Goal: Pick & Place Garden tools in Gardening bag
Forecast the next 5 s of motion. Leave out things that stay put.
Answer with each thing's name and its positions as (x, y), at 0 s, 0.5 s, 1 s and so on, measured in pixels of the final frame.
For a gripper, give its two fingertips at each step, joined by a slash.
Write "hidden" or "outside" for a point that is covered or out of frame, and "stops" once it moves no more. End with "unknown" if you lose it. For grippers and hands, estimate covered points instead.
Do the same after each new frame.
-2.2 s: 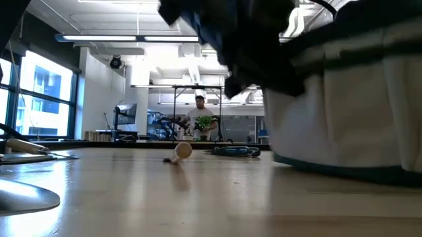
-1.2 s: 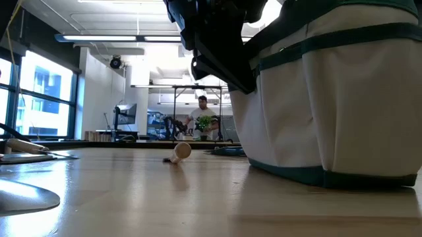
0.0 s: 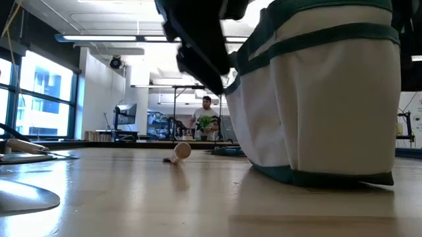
wooden-handled weeder: (179, 153) (179, 153) (179, 153) (179, 153) (179, 153) (179, 153) (179, 153) (176, 154) (165, 153) (175, 137) (152, 95)
robot's left gripper: (217, 92)/(221, 73) (166, 68)/(160, 48) (159, 64)/(130, 54) (185, 56)/(156, 57) (183, 107)/(149, 114) (192, 134)/(155, 146) (195, 152)/(156, 162) (196, 160)/(159, 169) (174, 171)/(164, 173) (187, 143)/(179, 146) (165, 105)/(157, 105)
robot's right gripper: (356, 108)/(362, 114) (396, 53)/(398, 62) outside outside outside outside outside outside outside outside outside

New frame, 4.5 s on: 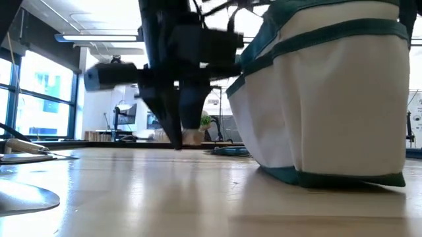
wooden-handled weeder: (175, 137) (152, 95) (138, 24) hidden hidden hidden hidden hidden hidden (102, 19) (184, 8)
robot's left gripper: (187, 143)/(179, 146) (165, 105)/(157, 105) (190, 8)/(182, 2) outside outside outside outside outside (87, 3)/(87, 0) outside outside

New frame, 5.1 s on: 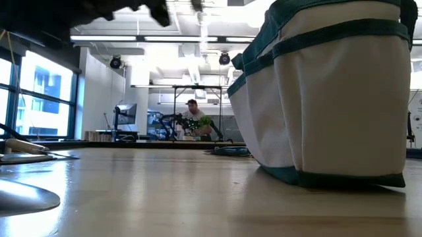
canvas gardening bag with green trim: (322, 92) (322, 92) (322, 92) (330, 93) stops
wooden-handled weeder: (200, 8) (235, 7) (237, 42) (251, 55) (246, 65) (236, 69) stops
robot's left gripper: outside outside outside (261, 18)/(260, 12) (267, 29)/(266, 5) outside outside outside outside outside outside

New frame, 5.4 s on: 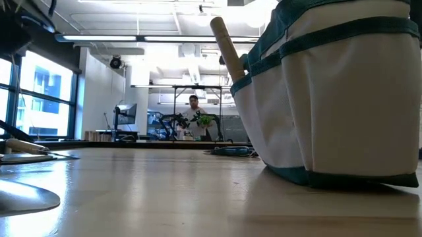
metal garden trowel: (21, 158) (20, 158) (19, 159) (22, 153) (36, 58) hidden hidden hidden hidden hidden hidden
robot's left gripper: outside outside outside outside (3, 69)/outside outside outside outside outside outside outside

